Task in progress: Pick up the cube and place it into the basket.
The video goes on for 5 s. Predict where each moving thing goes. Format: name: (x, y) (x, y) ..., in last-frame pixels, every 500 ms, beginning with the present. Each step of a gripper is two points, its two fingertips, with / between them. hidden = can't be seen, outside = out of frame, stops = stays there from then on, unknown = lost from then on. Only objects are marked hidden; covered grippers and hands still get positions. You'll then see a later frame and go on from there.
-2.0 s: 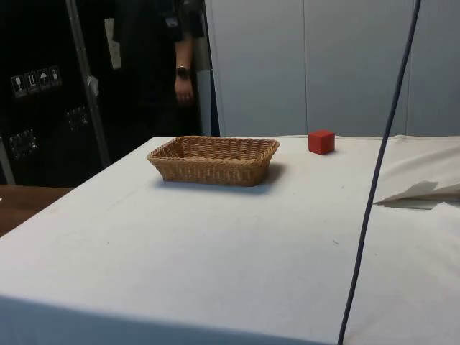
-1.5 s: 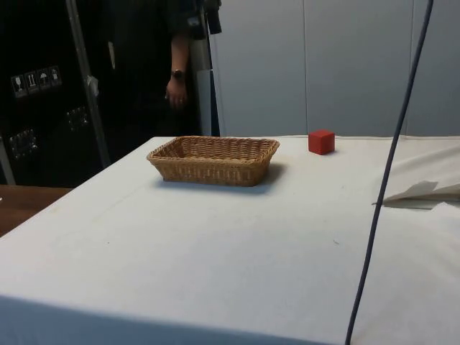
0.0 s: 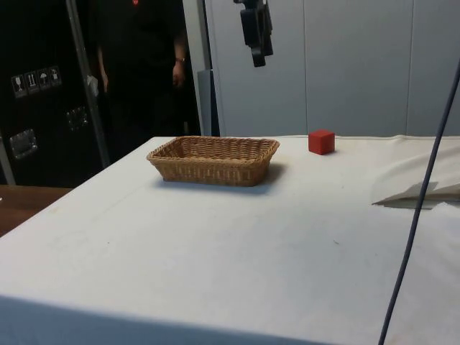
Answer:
robot gripper: (259, 65)/(268, 54) (277, 71)/(284, 58) (291, 74)/(297, 60) (307, 75)/(312, 60) (318, 81)/(323, 65) (319, 98)/(326, 81) (322, 111)/(330, 92) (320, 122)/(331, 102) (319, 130)/(331, 111) stops

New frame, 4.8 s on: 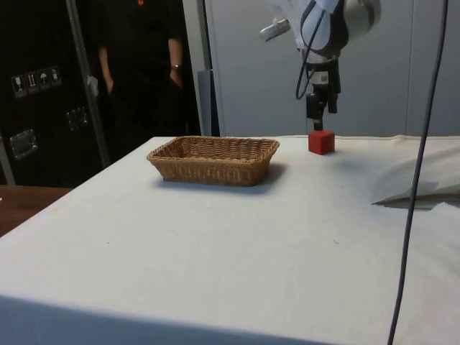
red cube: (321, 142) (321, 142) (321, 142) (321, 142) (320, 142) (315, 137) (305, 127) (288, 118) (269, 116) (249, 114) (233, 115)
robot gripper: (318, 129)/(333, 112) (316, 133)/(331, 116) (316, 139)/(333, 123) (314, 146)/(333, 130) (314, 149)/(329, 135) (312, 144)/(322, 133) (301, 134)/(311, 123) (284, 125)/(294, 115) (264, 122)/(275, 113) (245, 120)/(256, 111) (228, 121)/(240, 112)

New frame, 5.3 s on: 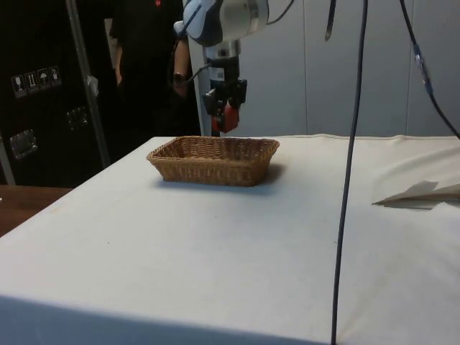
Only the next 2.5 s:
red cube: (225, 119) (208, 126) (211, 144) (211, 147) (215, 153) (215, 153)
robot gripper: (220, 125)/(233, 116) (203, 132)/(217, 122) (206, 151)/(219, 140) (204, 153)/(220, 142) (200, 151)/(226, 138) (196, 137)/(223, 126)

